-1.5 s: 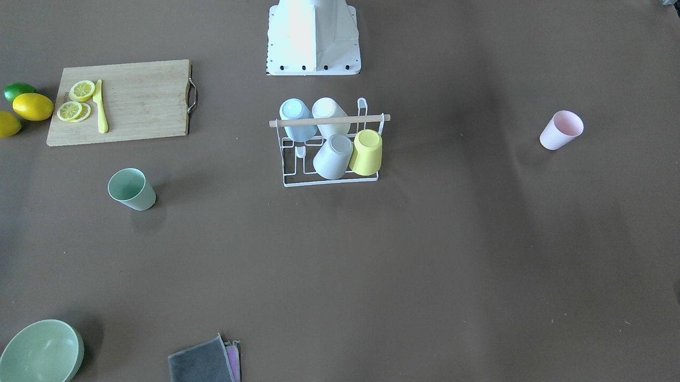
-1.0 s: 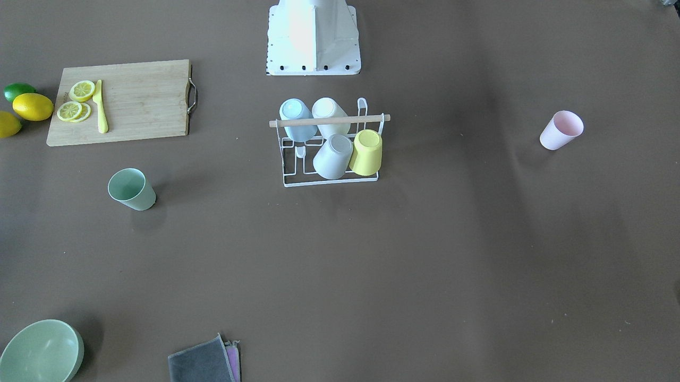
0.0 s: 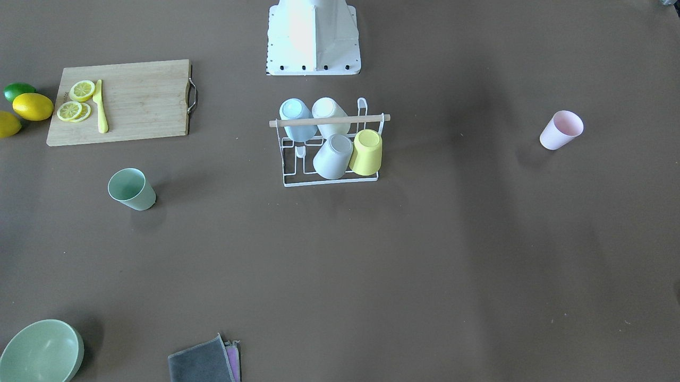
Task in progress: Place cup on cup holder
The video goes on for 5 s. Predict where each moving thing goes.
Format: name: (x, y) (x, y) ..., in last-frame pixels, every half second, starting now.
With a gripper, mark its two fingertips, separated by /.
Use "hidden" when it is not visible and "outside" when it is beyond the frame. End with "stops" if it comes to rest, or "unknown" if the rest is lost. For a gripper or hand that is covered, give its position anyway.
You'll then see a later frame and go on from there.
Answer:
robot's left gripper: outside outside outside/(662, 114) outside/(649, 126) outside/(641, 129) (671, 154)/(620, 131) (635, 166)/(586, 142) (610, 165)/(568, 141) (604, 158)/(571, 132) (592, 151)/(566, 121) (583, 148)/(561, 117)

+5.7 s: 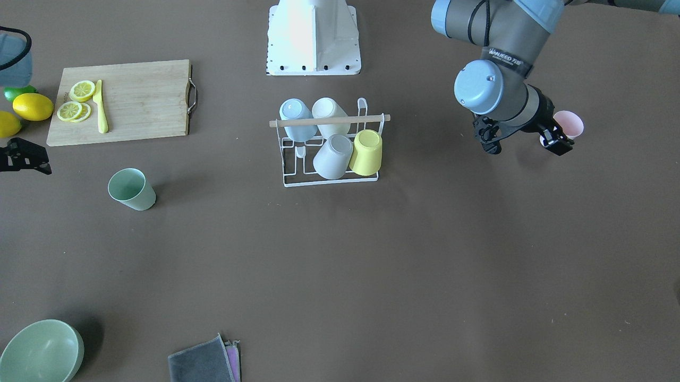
robot's left gripper: (570, 143)/(552, 111) (556, 145)/(545, 113) (573, 142)/(561, 110) (574, 146)/(562, 115) (570, 143)/(557, 113) (555, 138)/(544, 108) (551, 136)/(540, 107) (552, 139)/(541, 111) (559, 138)/(548, 109) (566, 139)/(555, 111) (575, 141)/(564, 113)
robot's right gripper: (48, 170)/outside (72, 167)/(23, 185) (105, 168)/(58, 188) (133, 198)/(87, 220) (147, 205)/(105, 229) (157, 196)/(118, 222) (161, 189)/(125, 215) (157, 190)/(125, 219) (152, 187)/(123, 217) (150, 184)/(121, 214) (150, 179)/(120, 208)

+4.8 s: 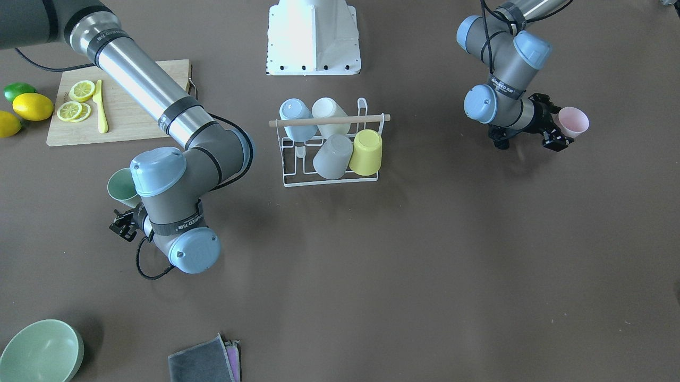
pink cup: (568, 125) (571, 124) (573, 123) (576, 121) (579, 122) (577, 127) (566, 131) (554, 131) (536, 131) (514, 131) (494, 137)
mint green cup: (132, 189) (132, 189) (132, 189) (132, 189) (132, 189) (132, 188) hidden hidden hidden (184, 244) (214, 225)
robot's left gripper: (571, 140)/(560, 112) (578, 141)/(567, 113) (581, 140)/(570, 112) (584, 138)/(575, 113) (587, 136)/(578, 115) (589, 143)/(577, 122) (570, 157)/(556, 136) (561, 156)/(546, 135) (552, 148)/(536, 129) (529, 148)/(510, 130) (500, 165)/(482, 148)
robot's right gripper: (150, 182)/(120, 211) (150, 178)/(120, 206) (150, 177)/(119, 204) (149, 176)/(118, 203) (149, 175)/(118, 202) (145, 176)/(121, 198) (144, 180)/(121, 202) (151, 189)/(128, 216) (182, 213)/(159, 244) (193, 228)/(168, 262) (227, 208)/(205, 245)

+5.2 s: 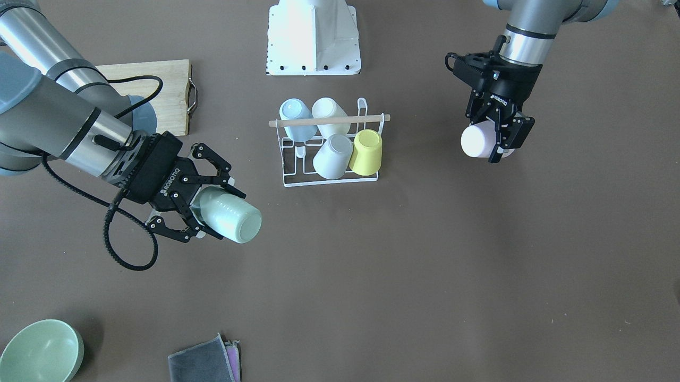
pink cup: (488, 140) (455, 102) (422, 63) (393, 41) (376, 59) (369, 65) (362, 70) (359, 75) (361, 79) (362, 84) (363, 90)
mint green cup: (228, 215) (256, 193) (283, 171) (304, 154) (308, 150) (309, 148) (310, 146) (309, 147) (306, 154) (302, 161) (300, 165)
robot's left gripper: (493, 163)/(473, 146) (449, 126)/(431, 108) (399, 70)/(387, 52) (384, 54)/(376, 38) (361, 76)/(355, 60) (351, 82)/(347, 65) (347, 83)/(343, 66) (347, 90)/(343, 73) (350, 95)/(344, 78) (351, 98)/(345, 82) (356, 102)/(346, 80)
robot's right gripper: (244, 200)/(223, 236) (283, 178)/(265, 212) (309, 151)/(295, 184) (315, 142)/(304, 174) (320, 139)/(312, 169) (325, 134)/(317, 163) (321, 136)/(313, 163) (316, 137)/(308, 164) (310, 134)/(301, 161) (304, 127)/(293, 164) (273, 129)/(261, 168)

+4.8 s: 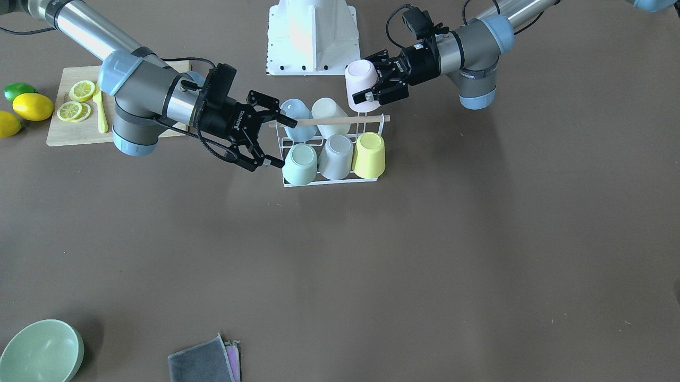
pink cup: (363, 86) (363, 95) (363, 104) (362, 114) stops
robot's left gripper: (353, 100)/(345, 82) (356, 101)/(346, 78) (360, 99)/(349, 77) (386, 103)/(370, 81) (457, 158)/(429, 131) (533, 186)/(494, 161) (589, 197)/(541, 180) (663, 193)/(608, 184) outside outside outside
robot's right gripper: (296, 128)/(284, 165) (231, 137)/(217, 177) (151, 174)/(123, 212) (55, 185)/(11, 211) outside outside outside outside outside outside outside

